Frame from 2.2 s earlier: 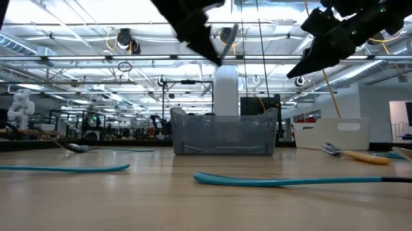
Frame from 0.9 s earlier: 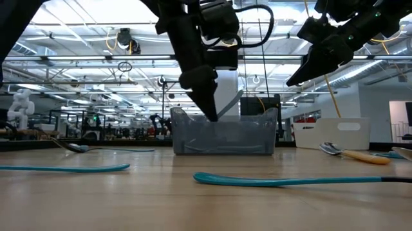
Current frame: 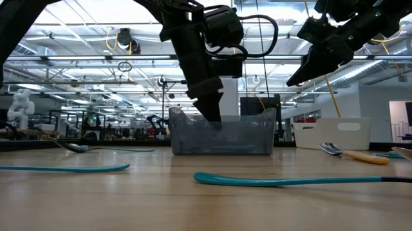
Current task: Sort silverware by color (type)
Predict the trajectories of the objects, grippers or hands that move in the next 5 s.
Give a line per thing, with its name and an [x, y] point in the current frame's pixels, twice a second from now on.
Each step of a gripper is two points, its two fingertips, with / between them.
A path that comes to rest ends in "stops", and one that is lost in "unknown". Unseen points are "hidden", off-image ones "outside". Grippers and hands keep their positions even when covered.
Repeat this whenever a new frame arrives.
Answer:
robot's left gripper: [219, 130]/[220, 132] [219, 105]/[220, 106] [189, 76]/[188, 75] [155, 94]/[153, 94] [120, 109]/[115, 110] [93, 129]/[85, 132] [88, 130]/[79, 133] [83, 135]/[71, 138] [86, 140]/[73, 144] [84, 143]/[72, 147] [78, 152]/[68, 154]
robot's right gripper: [290, 83]/[288, 84] [290, 84]/[288, 85] [297, 90]/[294, 91] [300, 93]/[297, 94] [294, 87]/[292, 89] [289, 82]/[287, 83] stops

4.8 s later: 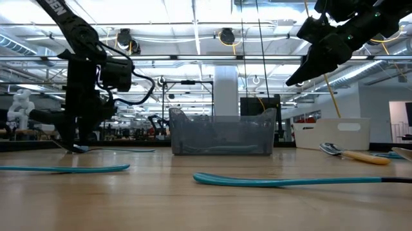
gray-handled utensil: [77, 148] [78, 148] [82, 146] [104, 133] [144, 101] [162, 74] [178, 58] [192, 60] [217, 74] [227, 97] [221, 116]
robot's left gripper: [82, 149]/[69, 152] [75, 153]/[72, 154] [81, 148]/[80, 149] [109, 133]/[109, 133] [145, 104]/[144, 104] [166, 76]/[166, 76] [177, 55]/[177, 55] [194, 65]/[194, 65] [217, 81]/[217, 81] [226, 102]/[226, 102] [222, 119]/[223, 119]

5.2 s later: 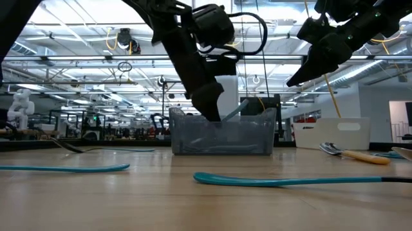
gray-handled utensil: [218, 123] [218, 124] [218, 134] [218, 144] [218, 148] stops
orange-handled spoon: [355, 154] [355, 154] [355, 154] [355, 154] [355, 154] [355, 154] [355, 154] [355, 154] [352, 154] [341, 154] [341, 154]
robot's left gripper: [219, 127]/[219, 127] [218, 128]/[219, 129] [220, 126]/[222, 128] [223, 99]/[225, 100] [201, 77]/[202, 79] [171, 68]/[171, 68] [163, 81]/[164, 81] [161, 82]/[162, 80] [157, 81]/[157, 79] [150, 82]/[150, 79] [152, 80]/[151, 77]
robot's right gripper: [290, 83]/[288, 84] [290, 83]/[288, 84] [290, 83]/[288, 84] [291, 83]/[290, 85] [303, 71]/[299, 76] [325, 90]/[325, 94] [349, 125]/[353, 128] [347, 131]/[353, 131] [355, 151]/[362, 148] [344, 148]/[352, 146] [329, 147]/[342, 146]

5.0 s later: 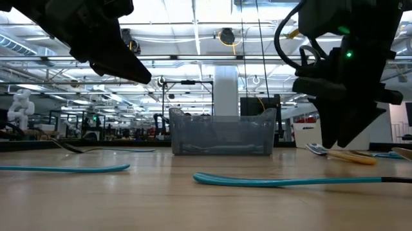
orange-handled spoon: [341, 154] [341, 155] [349, 147] [358, 139] [353, 108] [332, 91] [321, 87] [320, 89] [322, 99] [324, 108] [326, 119]
robot's left gripper: [152, 80]/[151, 77] [150, 79]/[149, 75] [147, 77]/[146, 74] [154, 80]/[153, 78] [164, 88]/[163, 88] [170, 95]/[169, 96] stops
robot's right gripper: [329, 147]/[342, 146] [341, 167]/[351, 163] [343, 163]/[346, 162] [358, 139]/[360, 138] [350, 105]/[353, 105] [328, 90]/[331, 90] [320, 88]/[323, 88] [323, 89]/[326, 88] [327, 95]/[330, 94] [324, 105]/[326, 104] [328, 119]/[330, 118]

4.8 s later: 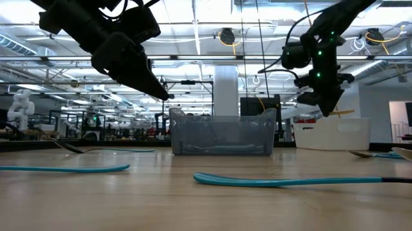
orange-handled spoon: [326, 114] [326, 127] [326, 133] hidden hidden hidden hidden hidden hidden hidden hidden
robot's left gripper: [170, 98]/[169, 98] [168, 97]/[167, 97] [163, 99]/[162, 99] [162, 99]/[160, 99] [164, 98]/[163, 98] [161, 96]/[159, 95] [162, 99]/[161, 98] [173, 104]/[173, 103] [171, 84]/[171, 81] [185, 83]/[184, 79] [184, 114]/[186, 116]
robot's right gripper: [327, 115]/[329, 114] [329, 124]/[330, 122] [328, 127]/[331, 125] [325, 120]/[329, 117] [304, 90]/[309, 91] [301, 73]/[301, 77] [334, 99]/[327, 101] [346, 118]/[334, 118] [358, 113]/[342, 115] [362, 96]/[342, 102] [369, 80]/[345, 90]

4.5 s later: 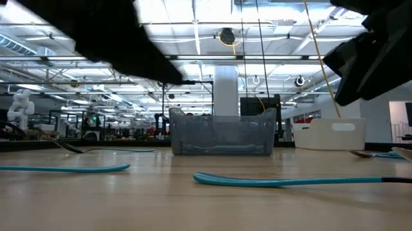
shiny metal spoon: [404, 154] [404, 154] [404, 154] [404, 154] [404, 154] [404, 154] [404, 154] [404, 154] [406, 153] [407, 153] [393, 113]
robot's left gripper: [185, 83]/[184, 79] [184, 114]/[186, 116] [145, 112]/[143, 116] [129, 113]/[127, 115] [235, 42]/[244, 33] [333, 62]/[355, 52] [295, 68]/[309, 63] [334, 40]/[356, 26] [337, 39]/[361, 21] [337, 39]/[361, 20] [335, 42]/[359, 24]
robot's right gripper: [362, 96]/[342, 102] [369, 80]/[345, 90] outside/[387, 82] [411, 63]/[375, 77] outside/[376, 78] outside outside outside outside outside outside

